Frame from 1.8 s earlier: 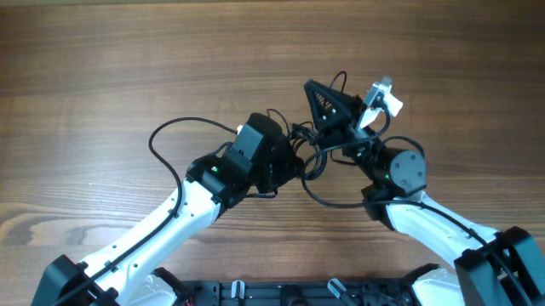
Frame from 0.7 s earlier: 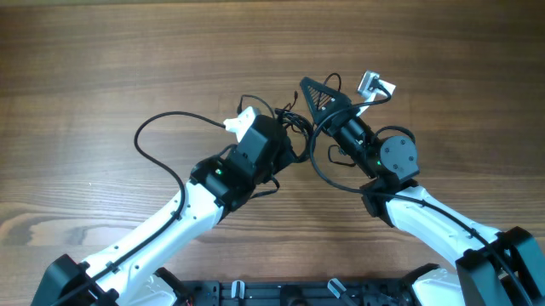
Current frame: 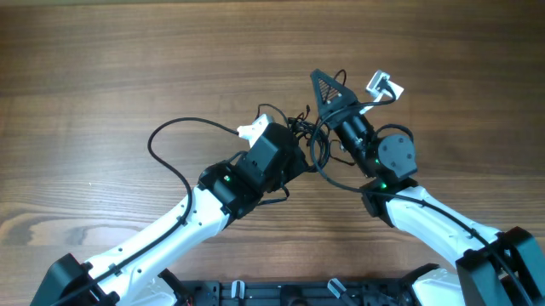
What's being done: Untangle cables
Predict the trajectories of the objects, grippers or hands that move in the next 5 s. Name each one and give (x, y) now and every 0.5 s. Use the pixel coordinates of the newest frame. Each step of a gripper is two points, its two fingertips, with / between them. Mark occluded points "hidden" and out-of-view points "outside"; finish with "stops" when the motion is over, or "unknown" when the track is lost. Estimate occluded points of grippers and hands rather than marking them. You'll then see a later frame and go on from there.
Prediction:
tangled black cables: (310, 139) (286, 128) (286, 124) (286, 120) (287, 119) (292, 127) (294, 130) (289, 127) (283, 125) (281, 123) (287, 121)
robot's left gripper: (301, 155)/(301, 155) (289, 142)/(289, 142) (287, 130)/(287, 130) (268, 119)/(268, 119) (290, 133)/(291, 133) (291, 137)/(292, 137) (293, 139)/(293, 139) (286, 134)/(286, 134) (277, 156)/(278, 156) (271, 136)/(271, 136) (283, 133)/(283, 133)
robot's right gripper: (315, 74)/(315, 74) (294, 98)/(295, 97) (283, 117)/(298, 98) (291, 145)/(292, 131) (294, 141)/(292, 119) (310, 99)/(298, 106) (317, 86)/(291, 108) (322, 81)/(291, 101) (333, 73)/(335, 69) (308, 110)/(312, 107) (300, 120)/(300, 120)

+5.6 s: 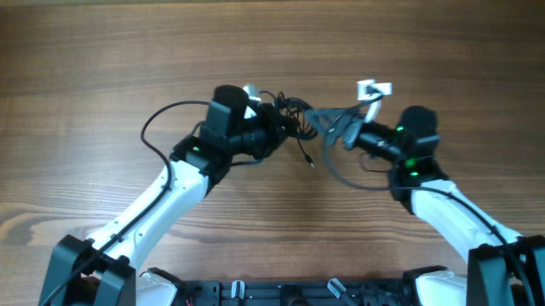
tangled black cables: (295, 119) (299, 89) (317, 90) (302, 72) (298, 103) (311, 135) (317, 129) (323, 118) (322, 119) (319, 125) (311, 137)
robot's left gripper: (296, 123)/(296, 123) (292, 86)/(292, 86) (320, 99)/(320, 99) (302, 73)/(302, 73) (297, 118)/(298, 118) (317, 145)/(321, 146) (293, 130)/(311, 123) (308, 148)/(329, 126) (301, 129)/(310, 113) (311, 125)/(311, 125) (308, 134)/(308, 134)
robot's right gripper: (310, 112)/(322, 111) (304, 127)/(322, 127) (310, 108)/(339, 108) (325, 142)/(329, 144) (341, 111)/(351, 117) (318, 143)/(318, 141) (322, 127)/(322, 128) (330, 113)/(330, 113) (327, 116)/(327, 117) (320, 112)/(322, 128) (345, 123)/(352, 123)

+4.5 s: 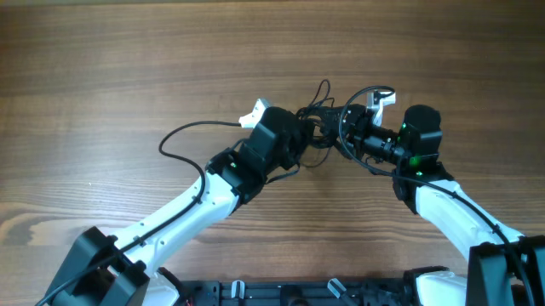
tangled black cables: (319, 126) (311, 138) (309, 153) (291, 146) (290, 143) (301, 152) (303, 155) (310, 147) (319, 132) (324, 129) (332, 132)
robot's left gripper: (310, 125)/(310, 125) (308, 135)/(308, 135) (307, 164)/(307, 164) (288, 145)/(288, 145) (275, 129)/(275, 129) (302, 148)/(302, 148) (305, 151)/(306, 151) (300, 131)/(308, 134) (293, 127)/(303, 124) (299, 133)/(312, 129) (305, 140)/(322, 136)
robot's right gripper: (319, 112)/(323, 130) (345, 124)/(352, 123) (340, 140)/(343, 121) (333, 135)/(342, 136) (339, 115)/(349, 103) (318, 150)/(321, 133) (318, 149)/(319, 144) (323, 132)/(323, 132) (331, 121)/(331, 121) (337, 120)/(337, 120) (341, 103)/(355, 119)

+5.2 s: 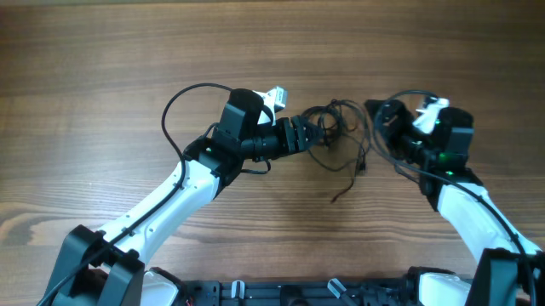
tangled black cables: (336, 133) (333, 134) (331, 134) (331, 134) (331, 134) (331, 134) (331, 134) (330, 134) (325, 131) (320, 132) (321, 146)
robot's left gripper: (302, 139)/(321, 133) (290, 136)/(313, 128) (274, 137)/(304, 119) (271, 140)/(302, 122) (261, 139)/(293, 120) (260, 138)/(292, 120) (260, 138)/(292, 119) (260, 138)/(292, 119) (260, 138)/(292, 119) (278, 132)/(308, 115) (293, 137)/(315, 118)
robot's right gripper: (369, 104)/(382, 128) (391, 98)/(407, 121) (371, 108)/(394, 119) (345, 99)/(370, 108) (310, 113)/(325, 116) (311, 118)/(320, 118) (308, 123)/(314, 123) (312, 122)/(312, 122) (311, 94)/(311, 94) (318, 104)/(318, 104) (318, 104)/(318, 104)

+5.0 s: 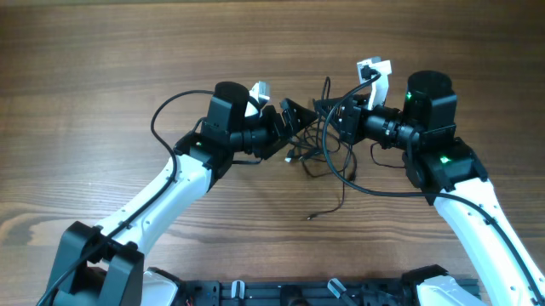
tangled black cables: (321, 146) (323, 144) (322, 151) (323, 154) (323, 155) (314, 152) (290, 159) (268, 168) stops
robot's left gripper: (293, 137)/(315, 118) (298, 151)/(300, 150) (283, 167)/(310, 143) (272, 166)/(286, 134) (298, 177)/(309, 153) (256, 170)/(257, 170) (201, 178)/(213, 160) (205, 179)/(222, 157) (214, 174)/(230, 157) (216, 165)/(216, 165) (211, 160)/(213, 158)
robot's right gripper: (318, 104)/(318, 104) (317, 97)/(317, 96) (323, 102)/(323, 101) (324, 105)/(324, 105) (325, 104)/(325, 104) (393, 73)/(393, 73) (488, 56)/(488, 56) (457, 83)/(461, 88) (345, 120)/(356, 126) (278, 155)/(293, 149) (267, 172)/(278, 159)

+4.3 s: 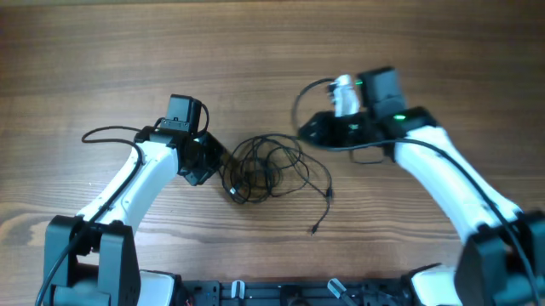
tangled black cables: (268, 168) (268, 168) (268, 168) (269, 168) (270, 168) (271, 168) (274, 168) (255, 162) (243, 156) (247, 158) (249, 160)
robot's left gripper: (219, 165)/(219, 165) (211, 164)/(212, 162) (211, 155)/(214, 153) (209, 159)/(215, 152) (206, 187)/(220, 172) (217, 183)/(223, 177) (209, 176)/(209, 176) (156, 180)/(156, 180) (132, 184)/(132, 184) (149, 177)/(149, 177) (151, 175)/(152, 174)
robot's right gripper: (297, 135)/(312, 137) (271, 171)/(283, 159) (267, 177)/(278, 163) (275, 166)/(276, 165) (274, 166)/(278, 162) (275, 175)/(282, 168) (281, 155)/(282, 155) (435, 47)/(436, 47) (455, 68)/(455, 68) (343, 101)/(361, 100) (301, 137)/(332, 126)

